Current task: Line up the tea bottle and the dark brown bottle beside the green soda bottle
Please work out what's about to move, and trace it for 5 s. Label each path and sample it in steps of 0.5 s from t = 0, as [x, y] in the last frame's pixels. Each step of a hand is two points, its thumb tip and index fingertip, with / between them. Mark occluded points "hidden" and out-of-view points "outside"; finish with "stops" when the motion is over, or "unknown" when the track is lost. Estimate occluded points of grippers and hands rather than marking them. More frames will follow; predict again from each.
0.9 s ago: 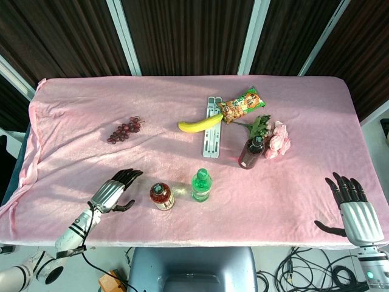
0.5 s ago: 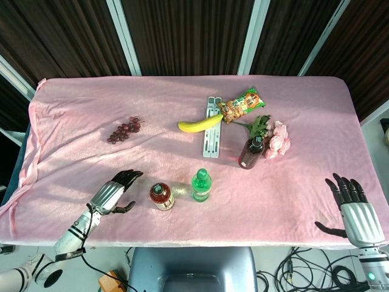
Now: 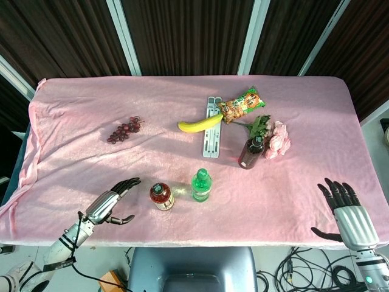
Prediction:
amber tea bottle: [162, 196] [162, 196] [164, 196] [166, 195] [174, 188] [180, 186] [182, 188] stops
left robot hand: [134, 216]/[141, 181] [154, 213]/[158, 177] [165, 210]/[170, 176] [170, 205]/[173, 181] [179, 197]/[180, 174] [185, 194]/[186, 172] [187, 196]/[188, 175] [186, 196]/[188, 170] [171, 198]/[170, 164] [129, 200]/[124, 164] [80, 201]/[74, 168]
right robot hand: [312, 228]/[318, 184] [315, 228]/[322, 184] [316, 228]/[324, 184] [318, 230]/[326, 185] [320, 229]/[329, 185] [321, 231]/[330, 186] [321, 232]/[330, 187] [321, 232]/[330, 187] [318, 228]/[328, 182] [306, 208]/[316, 164] [278, 174]/[288, 136]

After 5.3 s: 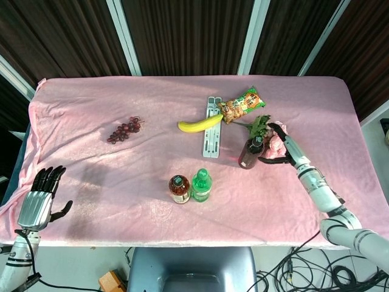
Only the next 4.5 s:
dark brown bottle: [251, 153] [250, 153] [250, 151] [247, 161] [235, 178] [227, 186] [225, 190] [224, 192] stops
left robot hand: [71, 201]/[66, 168] [73, 203]/[68, 170] [72, 204]/[67, 170] [71, 203]/[66, 170] [70, 203]/[65, 169] [71, 203]/[66, 169] [71, 203]/[66, 169] [71, 203]/[66, 169] [63, 207]/[57, 173] [53, 212]/[47, 178]
right robot hand: [259, 158]/[268, 125] [249, 156]/[255, 131] [245, 154]/[250, 136] [242, 167]/[246, 147] [231, 185]/[234, 163] [223, 192]/[226, 171] [221, 196]/[223, 175] [222, 199]/[223, 171] [248, 204]/[248, 164] [284, 214]/[283, 171]

